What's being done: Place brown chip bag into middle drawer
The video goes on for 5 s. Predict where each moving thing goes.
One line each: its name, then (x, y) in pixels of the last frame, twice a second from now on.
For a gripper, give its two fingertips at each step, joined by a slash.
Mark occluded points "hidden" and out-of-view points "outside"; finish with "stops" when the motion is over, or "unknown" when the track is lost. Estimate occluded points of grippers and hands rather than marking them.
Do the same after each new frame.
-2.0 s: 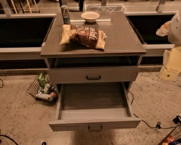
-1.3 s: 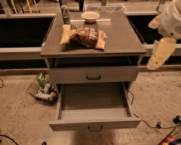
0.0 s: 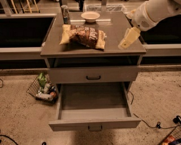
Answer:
brown chip bag: (83, 37) (83, 37) (83, 37) (83, 37) (83, 37) (83, 36) (82, 36) (84, 32) (87, 31) (91, 32) (94, 33)
robot gripper with yellow fingers: (120, 48)/(127, 16) (109, 46)/(116, 18) (100, 44)/(107, 19) (95, 45)/(102, 20) (89, 45)/(97, 22) (88, 45)/(94, 25) (87, 41)/(90, 32) (91, 37)/(94, 28) (95, 36)/(99, 27) (99, 37)/(103, 27) (103, 38)/(107, 28)

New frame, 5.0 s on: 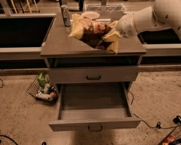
brown chip bag: (94, 33) (94, 51) (93, 69) (94, 82) (95, 85) (101, 95) (106, 103) (110, 102) (109, 101) (108, 100) (107, 99)
robot gripper with yellow fingers: (103, 38)/(107, 28) (103, 55)/(106, 45) (102, 72)/(105, 62) (102, 85)/(105, 74) (103, 88)/(106, 77) (108, 99)/(110, 89) (112, 105)/(115, 97) (115, 105)/(117, 97) (114, 103)/(116, 96) (113, 102)/(115, 95) (111, 100)/(114, 95)

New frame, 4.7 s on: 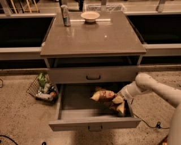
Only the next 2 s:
robot gripper with yellow fingers: (113, 101)/(115, 95) (110, 100)/(113, 94) (110, 101)/(113, 93) (110, 104)/(114, 92) (110, 106)/(115, 91)

